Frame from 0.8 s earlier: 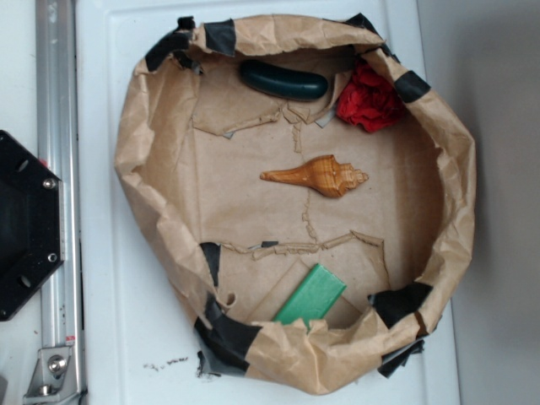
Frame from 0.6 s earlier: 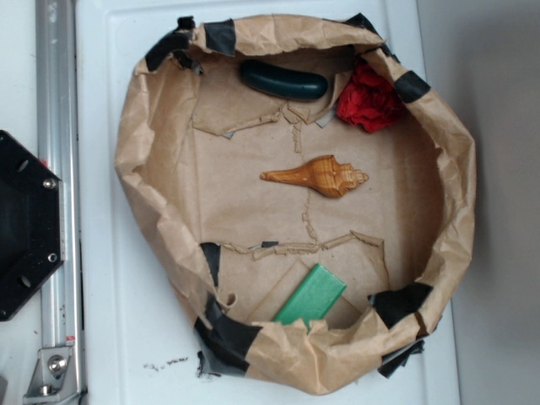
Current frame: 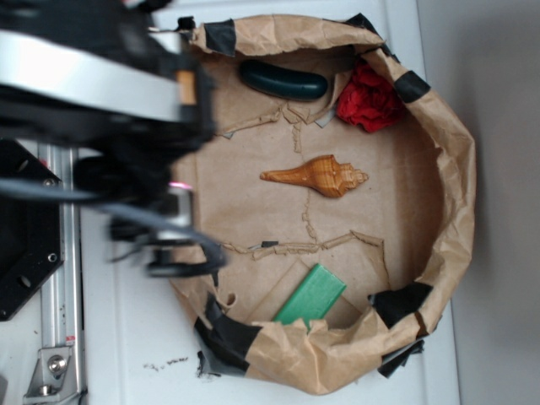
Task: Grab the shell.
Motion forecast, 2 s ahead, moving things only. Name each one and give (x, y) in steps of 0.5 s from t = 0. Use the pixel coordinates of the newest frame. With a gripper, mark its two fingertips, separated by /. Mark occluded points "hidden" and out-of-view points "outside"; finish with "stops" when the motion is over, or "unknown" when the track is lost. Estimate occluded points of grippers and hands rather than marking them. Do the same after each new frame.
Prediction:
orange spiral seashell: (321, 176) (321, 176) (320, 177) (319, 180) (302, 191)
black robot gripper: (139, 114)/(135, 192) (301, 134)/(295, 196) (323, 150)/(316, 196) (332, 158)/(325, 204) (316, 160)/(309, 222)

